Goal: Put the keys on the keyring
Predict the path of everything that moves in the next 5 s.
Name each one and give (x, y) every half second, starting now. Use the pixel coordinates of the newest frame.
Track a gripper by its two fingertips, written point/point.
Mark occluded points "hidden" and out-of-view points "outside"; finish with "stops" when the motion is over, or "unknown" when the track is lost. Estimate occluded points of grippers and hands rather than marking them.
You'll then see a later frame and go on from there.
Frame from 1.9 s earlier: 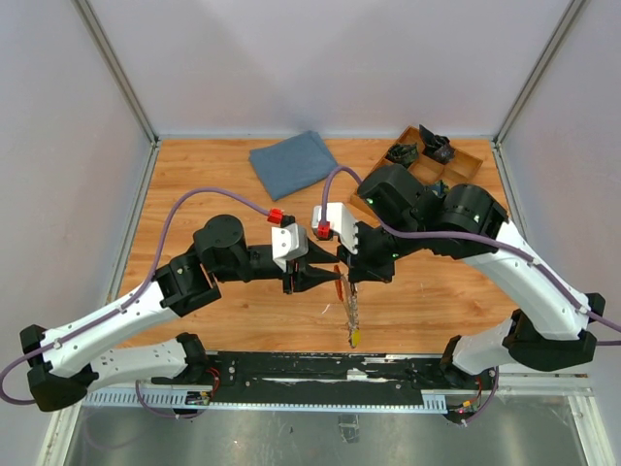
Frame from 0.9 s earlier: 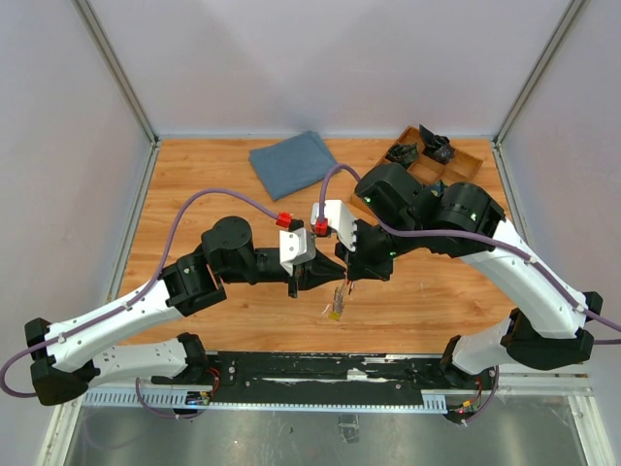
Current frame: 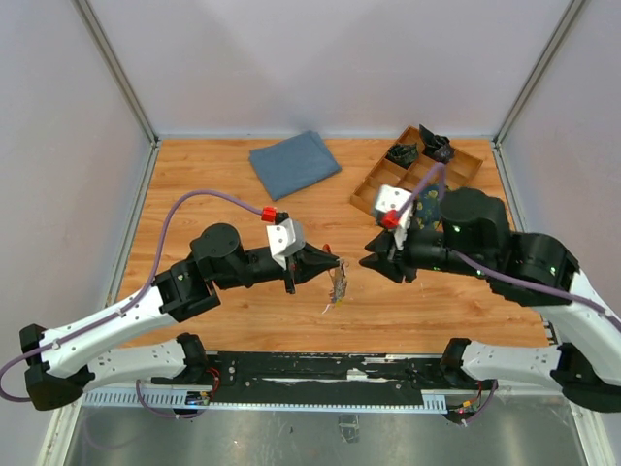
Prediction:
keyring holder with red handle and keys: (337, 277) (330, 276) (328, 276) (326, 273) (323, 271) (321, 272) (323, 273) (324, 276) (322, 273) (323, 275) (325, 277)
robot's left gripper: (339, 262)/(339, 262) (328, 251)/(328, 251) stops
robot's right gripper: (359, 260)/(363, 249) (344, 251)/(351, 245) (338, 244)/(344, 238) (332, 247)/(335, 243) (330, 247)/(333, 245) (329, 249)/(330, 248) (331, 249)/(331, 248) (328, 250)/(328, 249) (333, 252)/(334, 252) (330, 253)/(331, 253) (334, 256)/(337, 252)

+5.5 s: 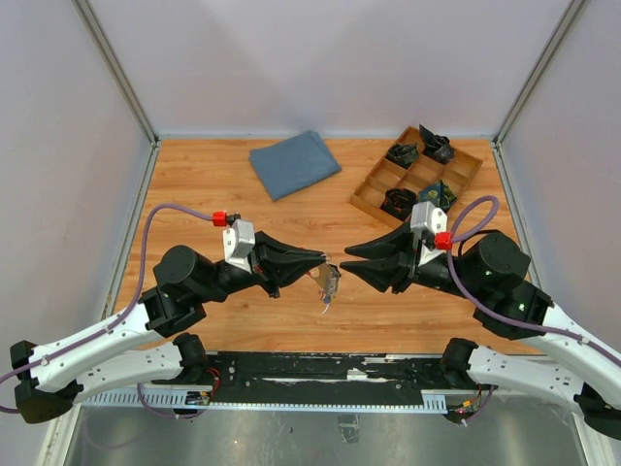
keyring holder with red handle and keys: (327, 279) (325, 283) (323, 289) (321, 294) (341, 291) (351, 294) (348, 294) (343, 290) stops
robot's left gripper: (325, 257)/(325, 257) (326, 266)/(326, 266) (329, 267)/(329, 267) (329, 267)/(329, 268) (332, 256)/(334, 266) (339, 258)/(341, 272) (347, 275)/(347, 276) (343, 272)/(343, 272) (336, 271)/(336, 271) stops
robot's right gripper: (340, 261)/(342, 250) (339, 269)/(341, 261) (331, 274)/(332, 263) (332, 270)/(332, 269) (341, 263)/(341, 263) (352, 276)/(352, 275) (349, 278)/(349, 278) (355, 272)/(356, 265) (357, 271)/(360, 260) (338, 283)/(342, 263) (347, 274)/(352, 258)

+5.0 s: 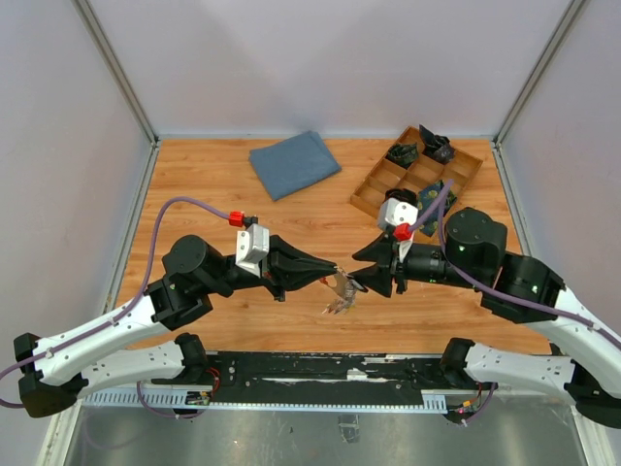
keyring holder with red handle and keys: (341, 289) (340, 295) (339, 300) (341, 297) (335, 300) (337, 297) (345, 303) (335, 303) (336, 304) (336, 303) (340, 300)
robot's right gripper: (347, 274)/(351, 258) (365, 268)/(371, 249) (355, 291)/(358, 269) (351, 292)/(353, 272) (352, 290)/(354, 272) (354, 285)/(356, 270) (350, 285)/(352, 270) (350, 289)/(352, 269) (346, 287)/(347, 275) (351, 278)/(351, 276) (353, 277)/(353, 274)

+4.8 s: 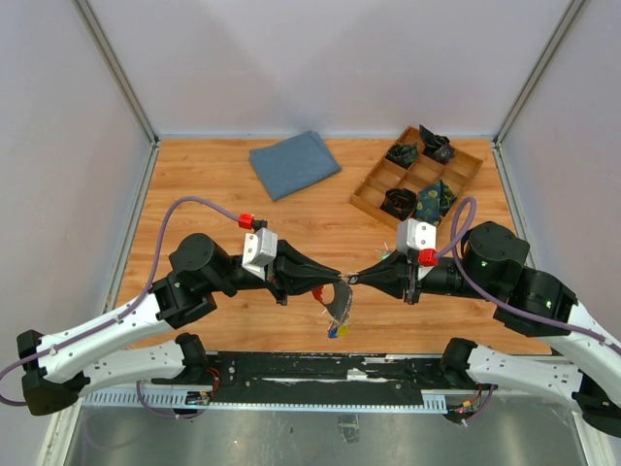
keyring holder with red handle and keys: (337, 303) (342, 292) (329, 279) (311, 279) (315, 297) (321, 302) (326, 302) stops
robot's left gripper: (340, 277)/(340, 277) (340, 271)/(340, 271) (328, 253)/(328, 253) (311, 259)/(311, 259) (315, 277)/(315, 277) (323, 285)/(323, 285) (325, 284)/(325, 284) stops
robot's right gripper: (354, 277)/(354, 275) (353, 275)/(356, 262) (373, 248)/(391, 229) (388, 251)/(409, 236) (367, 278)/(376, 268) (344, 300)/(345, 287) (341, 311)/(341, 296) (338, 311)/(338, 300) (337, 315)/(337, 304) (337, 311)/(337, 300) (339, 305)/(339, 295)

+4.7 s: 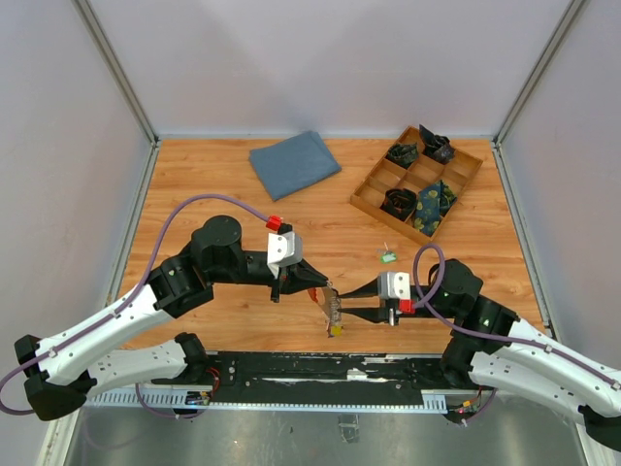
keyring holder with red handle and keys: (329, 306) (328, 301) (330, 304) (331, 301) (337, 292) (328, 286) (328, 276) (339, 260) (343, 253) stops
robot's left gripper: (327, 283)/(327, 283) (327, 283)/(327, 283) (328, 282)/(328, 282) (328, 282)/(328, 282) (325, 271)/(325, 271) (314, 251)/(319, 262) (310, 258)/(316, 269) (310, 245)/(318, 257) (317, 243)/(332, 260) (323, 240)/(337, 254) (338, 250)/(346, 258)
robot's right gripper: (337, 309)/(337, 298) (338, 304)/(338, 295) (336, 302)/(337, 296) (337, 300)/(337, 298) (338, 285)/(339, 285) (332, 279)/(332, 278) (331, 266)/(331, 266) (341, 252)/(341, 251) (351, 240)/(351, 240) stops

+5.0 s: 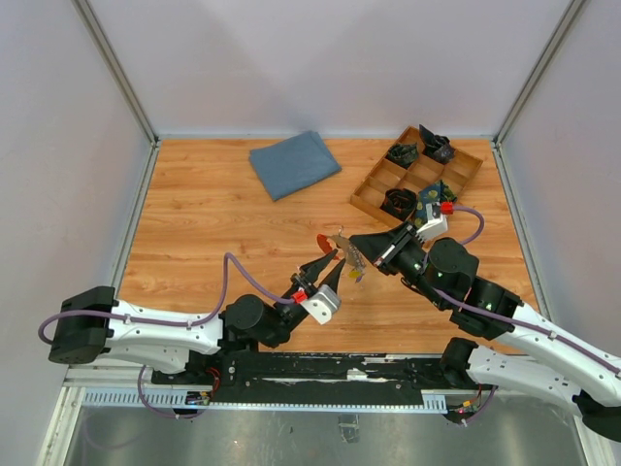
keyring holder with red handle and keys: (344, 251) (348, 256) (349, 259) (345, 257) (343, 255) (341, 252) (339, 249) (337, 262) (344, 274) (348, 288) (343, 298)
robot's left gripper: (339, 251)/(346, 259) (346, 250)/(352, 256) (345, 244)/(353, 251) (348, 242)/(354, 247) (349, 239)/(354, 244) (354, 241)/(354, 241) (344, 232)/(344, 232) (337, 234)/(337, 234) (344, 261)/(344, 261) (347, 278)/(347, 278) (346, 282)/(346, 282)
robot's right gripper: (353, 236)/(353, 236) (354, 236)/(354, 236) (354, 237)/(355, 237) (354, 237)/(354, 237) (353, 238)/(353, 238) (353, 238)/(353, 238) (356, 237)/(358, 239) (382, 239)/(389, 235) (363, 275)/(365, 266) (358, 287)/(358, 276) (350, 291)/(349, 280)

